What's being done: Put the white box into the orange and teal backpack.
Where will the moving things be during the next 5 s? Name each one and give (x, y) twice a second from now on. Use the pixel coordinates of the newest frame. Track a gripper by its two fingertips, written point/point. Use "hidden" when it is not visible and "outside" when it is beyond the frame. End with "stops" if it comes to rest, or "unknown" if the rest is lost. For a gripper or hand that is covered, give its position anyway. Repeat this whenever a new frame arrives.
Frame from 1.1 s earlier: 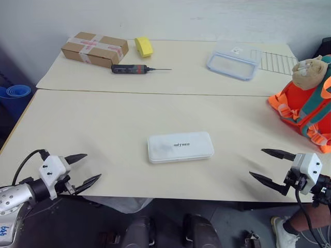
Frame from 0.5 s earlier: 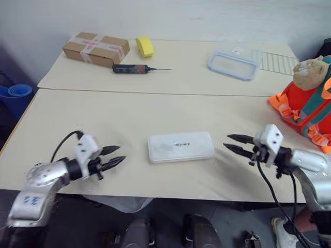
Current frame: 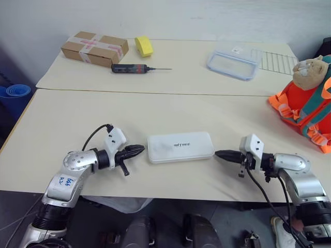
white plastic box: (180, 147) (181, 147) (182, 147) (183, 151) (183, 151) (181, 151) (178, 150) (175, 149) (176, 149) (173, 149) (169, 145)
orange and teal backpack: (310, 104) (310, 104) (310, 104) (310, 104) (310, 104) (310, 104) (310, 104) (310, 104) (310, 102) (308, 97) (302, 92)
tan plush keychain: (309, 73) (309, 73) (309, 73) (309, 73) (308, 73) (307, 73) (306, 73) (305, 72) (302, 70) (298, 64) (284, 62)
left gripper: (144, 147)/(145, 149) (147, 149)/(148, 151) (150, 149)/(150, 151) (142, 156)/(141, 158) (141, 157)/(136, 161) (154, 147)/(147, 155) (157, 149)/(151, 154) (161, 150)/(155, 154) (163, 152)/(157, 155) (160, 153)/(155, 156) (158, 149)/(153, 152)
right gripper: (215, 152)/(215, 154) (214, 153)/(214, 155) (215, 149)/(215, 151) (221, 158)/(221, 160) (228, 157)/(228, 159) (232, 153)/(230, 156) (252, 152)/(244, 158) (273, 151)/(258, 160) (303, 130)/(279, 137) (294, 104)/(277, 109) (272, 90)/(263, 91)

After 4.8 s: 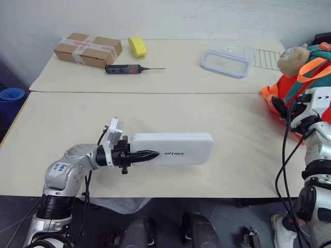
white plastic box: (172, 149) (164, 139) (124, 119) (134, 105) hidden hidden hidden hidden hidden hidden hidden
orange and teal backpack: (306, 94) (297, 89) (234, 123) (218, 131) (219, 130) (222, 129) (224, 128) (217, 122) (219, 121) (219, 119) (215, 119)
tan plush keychain: (293, 61) (269, 64) (202, 122) (196, 146) (197, 146) (197, 143) (197, 138) (196, 137) (194, 134) (178, 116) (146, 121)
left gripper: (160, 153)/(155, 156) (155, 144)/(150, 147) (117, 125)/(114, 131) (121, 115)/(117, 121) (140, 107)/(137, 114) (176, 111)/(174, 117) (207, 109)/(206, 121) (161, 109)/(161, 132) (185, 121)/(190, 152) (172, 116)/(176, 130) (142, 121)/(145, 131)
right gripper: (281, 95)/(272, 97) (257, 81)/(250, 82) (223, 150)/(219, 156) (219, 160)/(217, 166) (218, 157)/(216, 162) (217, 155)/(214, 160) (214, 153)/(212, 157) (212, 143)/(209, 147) (210, 141)/(207, 146) (207, 137)/(204, 141) (210, 135)/(207, 139)

